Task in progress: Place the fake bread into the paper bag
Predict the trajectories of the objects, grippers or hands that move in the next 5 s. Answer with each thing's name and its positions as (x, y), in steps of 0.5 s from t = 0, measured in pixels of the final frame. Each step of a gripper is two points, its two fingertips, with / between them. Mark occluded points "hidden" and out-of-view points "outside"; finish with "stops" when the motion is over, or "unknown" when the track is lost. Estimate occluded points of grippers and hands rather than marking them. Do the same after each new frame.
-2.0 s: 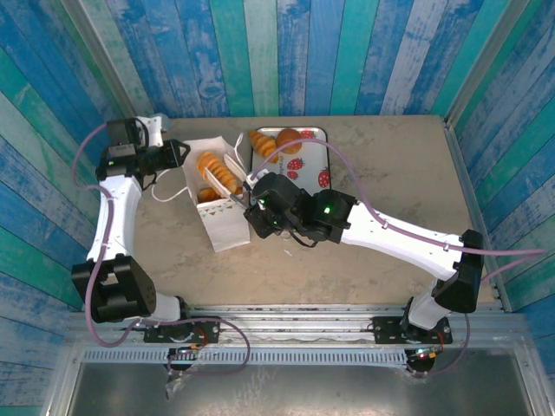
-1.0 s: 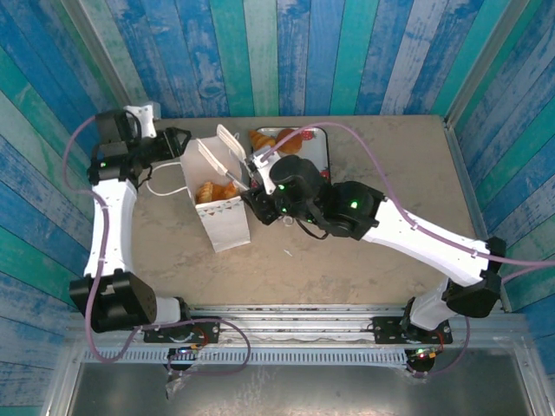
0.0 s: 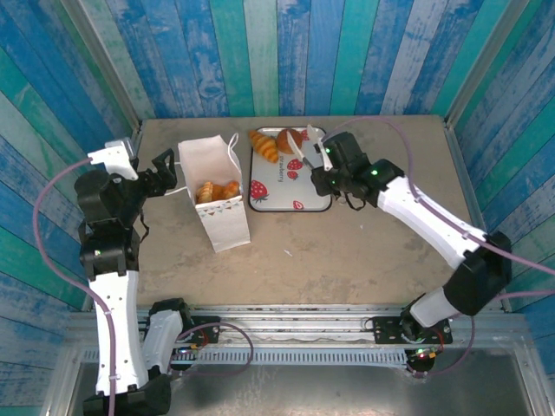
croissant: (264, 146) (264, 146) (264, 146) (264, 146) (264, 146) (264, 146) (263, 146) (270, 149) (270, 126) (258, 106) (223, 112)
metal tongs with white tips: (317, 163) (306, 169) (295, 176) (290, 172) (288, 171) (286, 172) (287, 172) (301, 175) (307, 169) (305, 165) (282, 172)
robot's left gripper: (138, 157)/(171, 151) (135, 158)/(169, 152) (135, 158)/(168, 151) (134, 158)/(168, 151) (133, 158)/(167, 152) (134, 159)/(167, 152) (133, 159)/(167, 152) (133, 159)/(167, 152) (141, 150)/(173, 143) (162, 150)/(187, 144) (168, 146)/(183, 142)
robot's right gripper: (312, 179)/(327, 174) (292, 187)/(304, 184) (294, 189)/(306, 186) (291, 184)/(302, 181) (289, 183)/(300, 180) (287, 185)/(298, 181) (289, 184)/(295, 182) (300, 186)/(305, 185) (310, 182)/(316, 179) (306, 177)/(313, 174) (286, 191)/(292, 186)

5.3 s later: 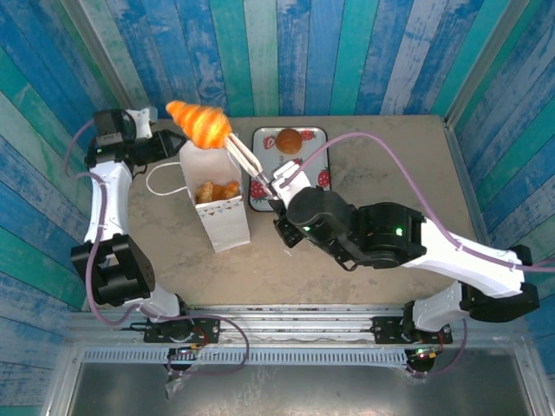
croissant: (201, 125) (198, 156) (207, 171) (213, 178) (218, 183) (225, 191) stops
metal tongs with white tips: (265, 181) (250, 196) (249, 201) (250, 204) (249, 205) (245, 203) (285, 178) (328, 165) (327, 163) (319, 159) (312, 157)
robot's left gripper: (173, 144)/(185, 140) (176, 145)/(183, 142) (177, 145)/(182, 142) (176, 145)/(182, 142) (176, 145)/(182, 142) (176, 144)/(182, 142) (162, 138)/(179, 132) (136, 140)/(167, 134) (134, 154)/(168, 151) stops
robot's right gripper: (271, 201)/(278, 196) (262, 217)/(268, 212) (263, 228)/(268, 222) (267, 228)/(273, 223) (264, 230)/(276, 220) (260, 229)/(272, 218) (276, 196)/(290, 186) (329, 181)/(342, 176) (320, 175)/(333, 173) (311, 169)/(326, 167) (305, 171)/(321, 168)

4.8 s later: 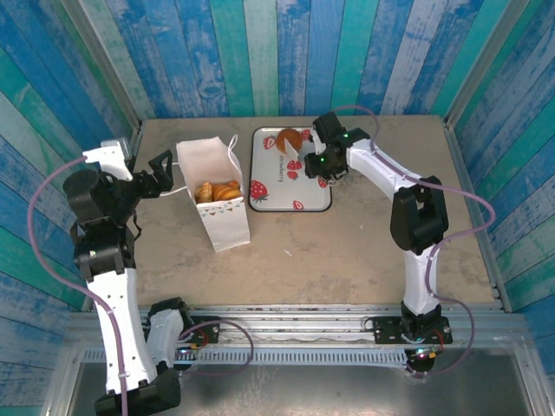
round bun: (289, 141) (289, 141) (289, 141) (289, 141) (291, 142) (298, 139) (294, 122) (276, 95) (223, 127) (203, 149) (206, 159)
metal tongs with white tips: (313, 157) (310, 157) (307, 156) (308, 156) (312, 159) (321, 164) (324, 164) (319, 153) (275, 175) (257, 188) (254, 190)
robot's left gripper: (135, 156)/(169, 152) (136, 156)/(169, 153) (136, 156)/(169, 152) (136, 156)/(169, 152) (137, 156)/(169, 151) (138, 156)/(169, 149) (148, 147)/(174, 136) (163, 147)/(181, 139) (174, 156)/(185, 151) (177, 154)/(186, 151) (178, 154)/(186, 151)
robot's right gripper: (307, 172)/(323, 170) (305, 173)/(320, 170) (303, 172)/(318, 168) (303, 172)/(315, 170) (308, 174)/(316, 173) (321, 177)/(328, 176) (331, 177)/(338, 175) (325, 164)/(332, 160) (273, 192)/(279, 186) (262, 204)/(268, 198) (256, 214)/(261, 208)

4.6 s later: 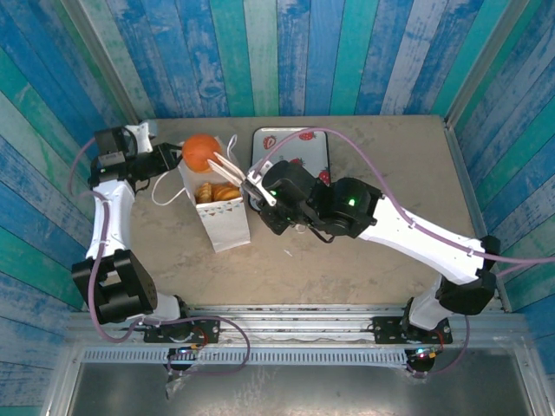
round bun: (201, 153) (207, 161) (214, 170) (220, 177) (227, 175) stops
metal tongs with white tips: (255, 190) (254, 190) (252, 190) (263, 186) (323, 165) (334, 190) (326, 211) (324, 219) (323, 222) stops
robot's left gripper: (178, 154)/(186, 151) (178, 154)/(186, 151) (180, 154)/(187, 151) (183, 152)/(188, 150) (198, 148)/(202, 146) (195, 144)/(206, 139) (158, 137)/(186, 129) (136, 148)/(167, 138) (134, 152)/(164, 140) (132, 153)/(162, 140) (110, 169)/(137, 151)
robot's right gripper: (259, 205)/(265, 199) (256, 215)/(261, 209) (255, 216)/(267, 204) (255, 209)/(268, 197) (317, 171)/(332, 165) (325, 206)/(338, 203) (318, 222)/(330, 220) (319, 235)/(332, 232) (317, 237)/(334, 233) (315, 232)/(336, 227) (340, 190)/(369, 188)

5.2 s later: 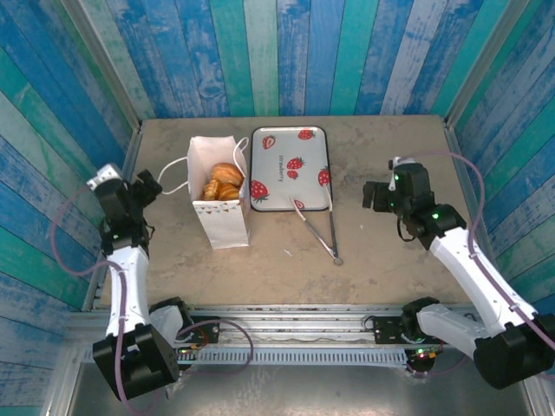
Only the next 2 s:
robot's left gripper: (122, 190)/(147, 172) (147, 199)/(171, 183) (163, 192)/(189, 183) (168, 194)/(195, 189) (172, 186)/(200, 183)
robot's right gripper: (365, 187)/(398, 189) (392, 200)/(425, 206) (386, 191)/(418, 194) (381, 188)/(412, 188) (380, 188)/(411, 188)

